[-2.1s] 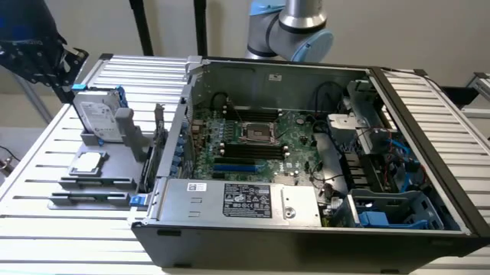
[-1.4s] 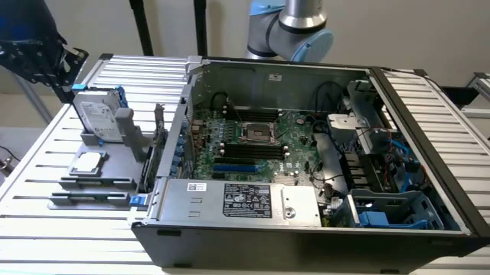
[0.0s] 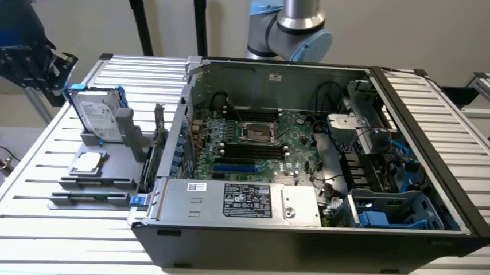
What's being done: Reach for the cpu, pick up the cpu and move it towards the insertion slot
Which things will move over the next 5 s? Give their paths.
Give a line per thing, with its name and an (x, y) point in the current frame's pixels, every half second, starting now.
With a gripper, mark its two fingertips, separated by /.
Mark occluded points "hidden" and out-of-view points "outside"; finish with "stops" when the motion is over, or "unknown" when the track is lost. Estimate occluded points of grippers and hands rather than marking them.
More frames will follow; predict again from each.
gripper: (64, 108)/(63, 108) (59, 109)/(59, 109) (59, 109)/(59, 109) (64, 110)/(53, 109) (70, 110)/(48, 109) (75, 111)/(43, 109) (78, 113)/(43, 112) (80, 117)/(45, 115) (81, 121)/(47, 120) (82, 126)/(48, 125) (83, 131)/(49, 130)

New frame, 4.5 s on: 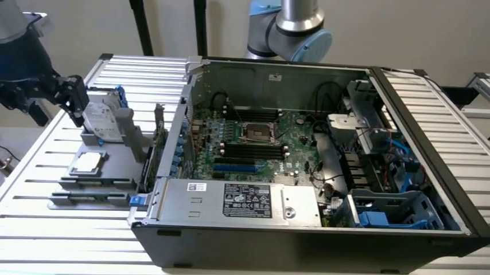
gripper: (82, 126)/(48, 125) (83, 131)/(49, 130) (84, 135)/(50, 134) (85, 138)/(52, 137) (87, 141)/(54, 140) (89, 144)/(57, 143) (90, 146)/(59, 146) (92, 149)/(61, 148) (93, 152)/(63, 151) (95, 154)/(64, 153) (96, 156)/(66, 156)

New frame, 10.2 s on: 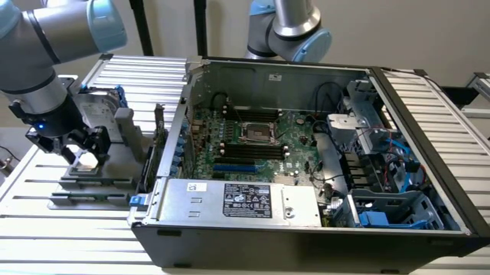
square silver CPU: (87, 163) (87, 163) (87, 163) (87, 163) (87, 163) (86, 161) (84, 157) (82, 150) (79, 143) (79, 135) (80, 127)
gripper: (101, 160)/(73, 160) (101, 161)/(72, 160) (101, 161)/(72, 160) (100, 161)/(74, 161) (99, 161)/(75, 161) (97, 161)/(76, 161) (96, 157)/(74, 157) (94, 151)/(72, 151) (94, 145)/(71, 145) (95, 139)/(71, 138) (97, 132)/(72, 131)

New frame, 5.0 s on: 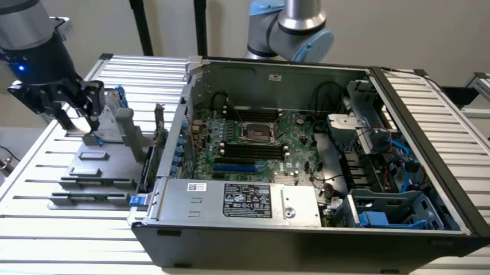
square silver CPU: (80, 127) (84, 119) (90, 110) (99, 101) (110, 94) (124, 89) (138, 87) (151, 86) (165, 85) (179, 83) (192, 83)
gripper: (97, 132)/(72, 131) (100, 125)/(75, 124) (108, 117)/(83, 116) (118, 109)/(92, 108) (130, 102)/(103, 101) (143, 98)/(116, 97) (156, 95)/(129, 94) (169, 94)/(143, 92) (183, 94)/(156, 93) (196, 94)/(170, 93) (209, 95)/(183, 94)

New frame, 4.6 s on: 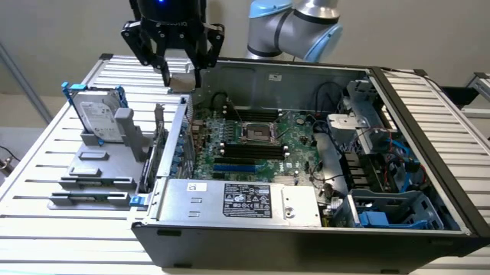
square silver CPU: (182, 83) (194, 83) (206, 82) (218, 81) (230, 80) (237, 79) (243, 77) (249, 76) (255, 74) (259, 73) (261, 73)
gripper: (198, 95)/(172, 93) (211, 95)/(186, 94) (224, 96)/(199, 95) (237, 96)/(212, 95) (245, 94)/(220, 93) (251, 91)/(227, 89) (257, 88)/(233, 86) (263, 86)/(240, 84) (267, 84)/(244, 83) (270, 84)/(247, 83) (272, 84)/(249, 82)

